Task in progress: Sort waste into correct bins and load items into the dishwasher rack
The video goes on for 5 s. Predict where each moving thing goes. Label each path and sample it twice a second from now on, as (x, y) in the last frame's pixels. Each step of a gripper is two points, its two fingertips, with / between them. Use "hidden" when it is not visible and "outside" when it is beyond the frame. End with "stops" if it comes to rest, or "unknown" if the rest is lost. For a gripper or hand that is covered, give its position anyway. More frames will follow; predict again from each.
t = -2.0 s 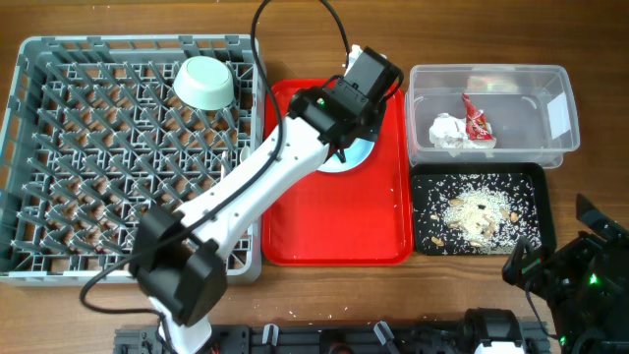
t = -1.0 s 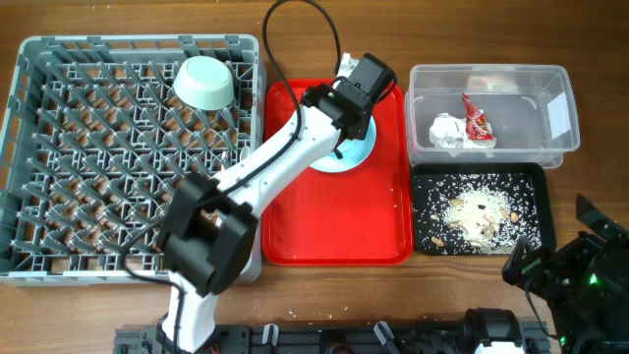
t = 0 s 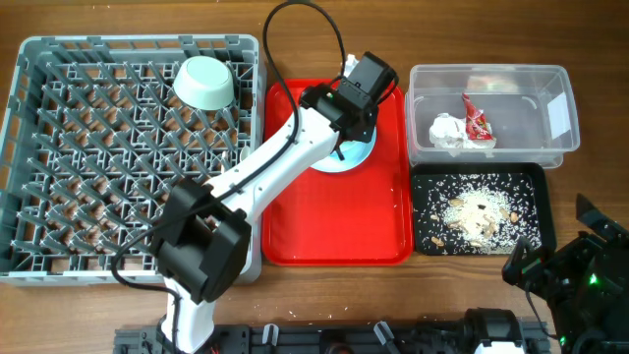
yellow cup: hidden hidden hidden hidden (225, 137) (206, 148) (199, 159) (200, 160) (200, 162) (197, 164) (194, 165)
robot's left gripper: (346, 115)/(355, 117) (347, 120)/(354, 122) (344, 125)/(344, 125) (243, 88)/(243, 88) (229, 128)/(229, 128) (188, 153)/(191, 141) (143, 150)/(170, 121) (199, 141)/(199, 141) (200, 154)/(200, 154) (206, 168)/(222, 162) (308, 169)/(357, 166)

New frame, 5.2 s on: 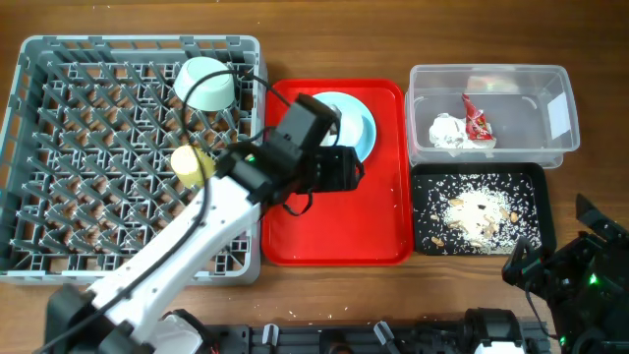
light blue bowl: (336, 128) (336, 128) (336, 128) (335, 130) (320, 160) (313, 174) (313, 174) (302, 175) (232, 186) (245, 205) (236, 223)
light blue plate: (332, 132) (332, 132) (332, 132) (331, 134) (317, 164) (311, 178) stops
robot's left gripper: (334, 173)/(361, 172) (332, 177)/(350, 177) (326, 155)/(326, 155) (315, 161)/(316, 160) (292, 190)/(292, 190) (318, 161)/(332, 160) (340, 170)/(352, 171) (350, 155)/(350, 155) (251, 160)/(251, 160) (257, 195)/(258, 195) (239, 209)/(239, 209)

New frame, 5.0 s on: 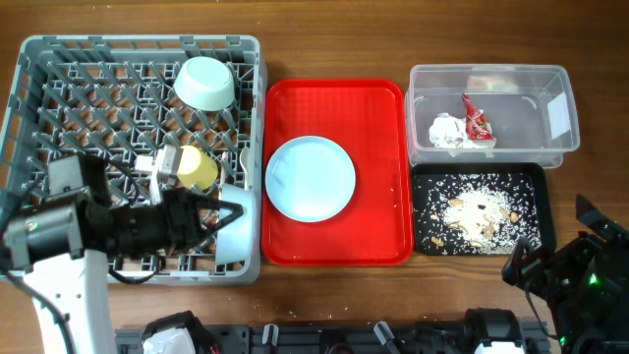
light blue bowl: (235, 224) (230, 214) (221, 222) (208, 233) (203, 236) (203, 236) (201, 237) (199, 238) (200, 236) (202, 235) (206, 234)
robot's left gripper: (240, 208)/(240, 208) (229, 192)/(229, 192) (211, 199)/(211, 198) (170, 191)/(176, 175) (183, 223)/(183, 223) (207, 228)/(207, 228) (180, 219)/(180, 219) (232, 171)/(249, 165) (246, 172)/(256, 170) (249, 166)/(256, 165) (255, 168)/(263, 167)

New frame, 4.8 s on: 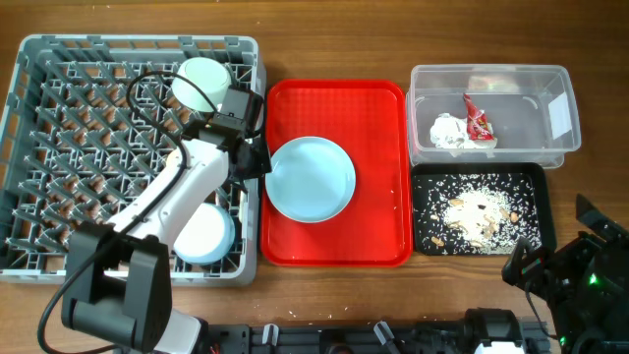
light blue plate: (311, 179) (313, 180) (313, 180) (313, 179) (311, 165) (299, 97) (225, 57) (230, 72) (235, 75) stops
robot's left gripper: (249, 166)/(256, 165) (242, 164)/(263, 160) (316, 178)/(361, 188) (334, 200)/(363, 207) (352, 198)/(352, 198) (360, 109)/(360, 109) (217, 38)/(217, 38) (220, 46)/(220, 46) (211, 68)/(212, 57) (192, 64)/(200, 32) (190, 93)/(225, 63)

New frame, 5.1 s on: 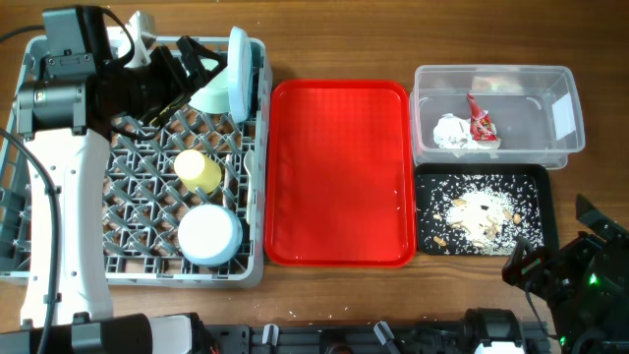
robot's left gripper: (189, 93)/(224, 63) (189, 93)/(224, 63) (189, 93)/(224, 63) (189, 93)/(224, 63) (189, 93)/(224, 63) (189, 93)/(224, 63) (188, 93)/(224, 63) (179, 167)/(227, 162) (158, 172)/(210, 187) (170, 172)/(216, 180) (160, 188)/(211, 185)
robot's right gripper: (579, 198)/(525, 237) (577, 198)/(524, 238) (581, 137)/outside (481, 175)/(532, 165) (441, 184)/(496, 176) stops

